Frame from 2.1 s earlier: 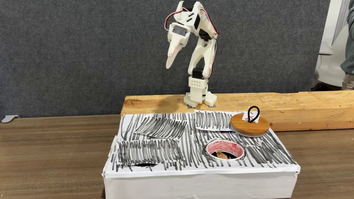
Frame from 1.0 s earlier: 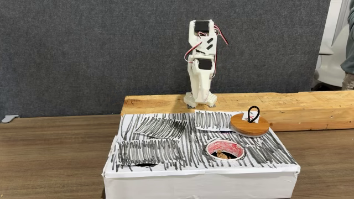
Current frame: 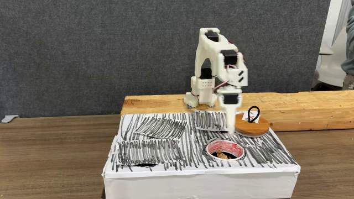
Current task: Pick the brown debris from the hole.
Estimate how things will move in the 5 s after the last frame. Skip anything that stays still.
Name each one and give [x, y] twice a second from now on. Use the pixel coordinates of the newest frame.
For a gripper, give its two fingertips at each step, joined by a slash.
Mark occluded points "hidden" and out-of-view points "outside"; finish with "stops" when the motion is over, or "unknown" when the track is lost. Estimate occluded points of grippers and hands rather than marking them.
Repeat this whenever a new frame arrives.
white robot gripper: [231, 134]/[230, 132] [231, 143]/[234, 136] [218, 149]/[226, 139] [213, 154]/[224, 144] [215, 156]/[226, 147] [223, 155]/[231, 147] [239, 153]/[241, 145] [236, 149]/[239, 142] [228, 144]/[233, 139] [225, 146]/[231, 140] [212, 155]/[219, 148]

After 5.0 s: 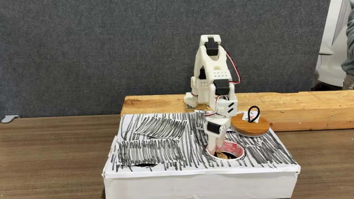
brown crumpled debris: [222, 156] [222, 156] [224, 157] [226, 156] [226, 142] [200, 103] [168, 80] [156, 76] [160, 85] [159, 98] [157, 122]
white robot gripper: [212, 155]/[219, 148] [219, 160]/[226, 154] [224, 164]/[229, 158] [226, 163]/[230, 157] [225, 148]/[229, 143] [199, 109]/[203, 105] [166, 86]/[172, 84] [153, 81]/[160, 81] [158, 90]/[164, 90] [156, 93]/[164, 92] [144, 88]/[164, 92]

